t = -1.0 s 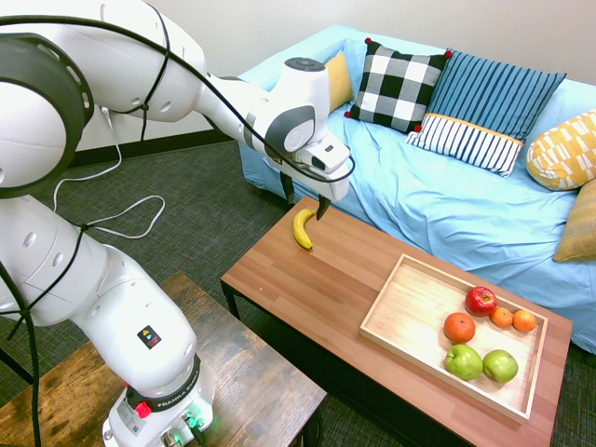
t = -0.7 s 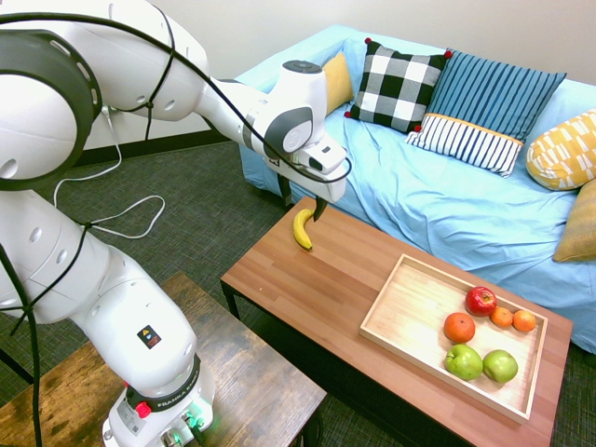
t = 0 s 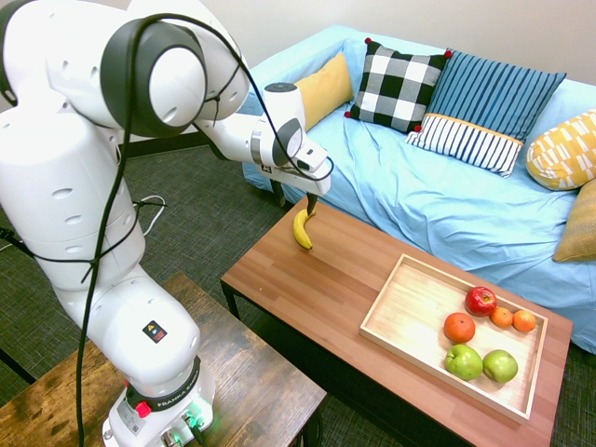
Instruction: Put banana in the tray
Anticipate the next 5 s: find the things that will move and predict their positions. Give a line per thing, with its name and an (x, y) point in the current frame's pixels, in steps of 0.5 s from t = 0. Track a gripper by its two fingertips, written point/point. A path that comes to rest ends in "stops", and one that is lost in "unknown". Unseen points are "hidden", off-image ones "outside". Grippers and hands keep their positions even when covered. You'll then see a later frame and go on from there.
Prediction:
yellow banana: (301, 229) (301, 229) (301, 229) (301, 229) (301, 229) (304, 229) (310, 226) (339, 210) (380, 226) (404, 263) (407, 296)
gripper: (310, 211)/(286, 202) (310, 216)/(286, 209) (311, 222)/(288, 217) (315, 230)/(293, 224) (315, 231)/(293, 225) (309, 229)/(295, 226) (314, 223)/(307, 221) (343, 207)/(336, 204) (390, 224)/(382, 219) (416, 262)/(409, 256) (416, 296)/(410, 290)

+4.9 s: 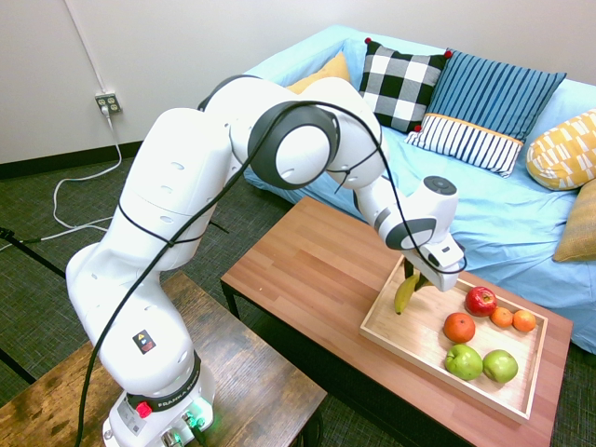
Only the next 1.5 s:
yellow banana: (408, 291) (406, 308) stops
gripper: (416, 289)/(410, 282) (416, 305)/(410, 298) (414, 305)/(408, 298) (416, 307)/(406, 295)

